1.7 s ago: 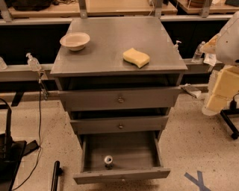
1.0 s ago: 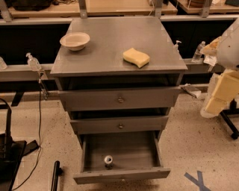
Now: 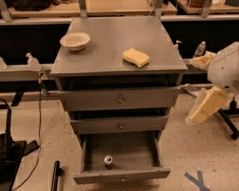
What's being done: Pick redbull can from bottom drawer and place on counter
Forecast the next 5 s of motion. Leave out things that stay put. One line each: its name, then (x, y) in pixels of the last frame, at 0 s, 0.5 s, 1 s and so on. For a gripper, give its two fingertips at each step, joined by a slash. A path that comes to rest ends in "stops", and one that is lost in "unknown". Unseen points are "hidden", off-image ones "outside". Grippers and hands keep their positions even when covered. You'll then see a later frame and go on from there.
robot gripper: (188, 122)/(190, 62) (162, 121)/(172, 66) (130, 111)/(146, 65) (106, 100)/(126, 61) (105, 96)/(126, 58) (105, 116)/(125, 79) (100, 142)/(119, 107) (97, 156)/(116, 123) (99, 157)/(115, 124) (102, 159)/(114, 126) (104, 159)/(115, 127)

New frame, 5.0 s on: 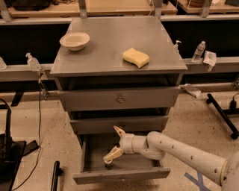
Red Bull can: (109, 162) (109, 162) (109, 162) (109, 162) (109, 162) (109, 162) (109, 162) (109, 162) (109, 162) (109, 161) (109, 156)
robot gripper: (104, 159)/(115, 127) (103, 162)/(111, 131) (102, 164)/(108, 134) (101, 165)/(107, 137) (101, 167)/(107, 140) (102, 170)/(108, 142) (102, 169)/(108, 145) (102, 167)/(107, 149) (103, 166)/(107, 151) (104, 163)/(107, 152) (105, 157)/(107, 149)

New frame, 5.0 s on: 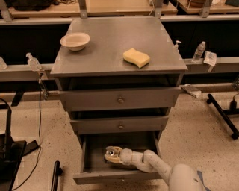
Red Bull can: (109, 156) (111, 153) (112, 150) (118, 148) (127, 142) (135, 134) (138, 128) (142, 122) (146, 110) (148, 95) (150, 78)
robot gripper: (105, 157)/(107, 149) (108, 153)/(109, 146) (111, 150)/(112, 143) (116, 148)/(116, 140) (123, 142)/(124, 134) (130, 133)/(130, 125) (133, 127)/(133, 119) (137, 122)/(137, 113) (140, 109)/(141, 100) (142, 95)/(141, 85) (144, 77)/(142, 68)

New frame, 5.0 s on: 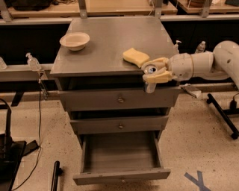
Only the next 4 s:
Red Bull can: (150, 78) (155, 66) (160, 55) (163, 47) (164, 48) (164, 49) (162, 49) stops
robot gripper: (144, 77)/(142, 68) (149, 63)/(149, 54) (154, 48)/(155, 40) (157, 39)/(160, 31) (158, 39)/(161, 32) (158, 39)/(162, 33) (155, 41)/(163, 32) (155, 42)/(167, 30) (160, 42)/(175, 26)

